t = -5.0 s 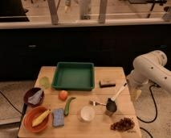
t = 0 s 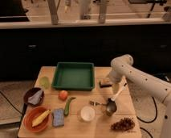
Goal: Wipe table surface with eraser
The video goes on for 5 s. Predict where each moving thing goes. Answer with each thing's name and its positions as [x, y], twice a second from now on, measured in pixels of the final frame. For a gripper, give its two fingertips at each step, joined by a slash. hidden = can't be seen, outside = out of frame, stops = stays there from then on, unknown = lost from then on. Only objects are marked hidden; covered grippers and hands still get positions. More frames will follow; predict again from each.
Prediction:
tan and black eraser: [107, 84] [108, 84] [109, 85] [110, 86] [111, 87] [112, 88] [112, 89] [113, 90] [114, 91] stops
white-handled dish brush: [117, 94] [118, 94] [118, 94] [118, 94] [118, 94] [119, 94] [119, 95] [119, 95] [119, 95] stops
robot's right gripper: [114, 93]/[107, 79] [113, 93]/[106, 79] [112, 94]/[105, 80] [111, 94]/[105, 80] [111, 94]/[105, 80] [111, 93]/[105, 81] [110, 91]/[107, 83] [112, 90]/[111, 88] [113, 91]/[112, 90] stops

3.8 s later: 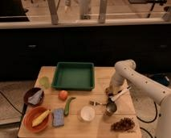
tan and black eraser: [114, 90] [114, 91] [114, 92] [113, 90] [111, 88] [109, 85] [107, 90] [113, 90] [109, 88] [105, 88] [111, 92]
robot's right gripper: [112, 90]/[112, 89] [113, 91]/[112, 90] [112, 92]/[111, 91] [113, 90]/[112, 89] [113, 85]/[112, 84] [107, 84]/[106, 82] [104, 90]/[103, 89] [111, 89]/[110, 88] [109, 83]/[108, 82] [103, 88]/[102, 86] [109, 91]/[108, 90]

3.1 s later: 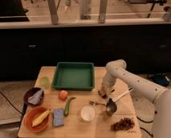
tan and black eraser: [106, 92] [114, 89] [108, 88] [105, 90] [111, 90] [113, 86] [105, 87] [107, 91] [114, 89] [109, 86] [107, 87]
robot's right gripper: [104, 91]/[103, 90] [112, 87]/[111, 86] [107, 83]/[107, 82] [103, 90]/[102, 88] [111, 90]/[110, 89] [111, 84]/[110, 83] [103, 86]/[102, 85] [105, 90]/[104, 89] [112, 87]/[111, 86] [107, 85]/[106, 84] [106, 87]/[105, 85]

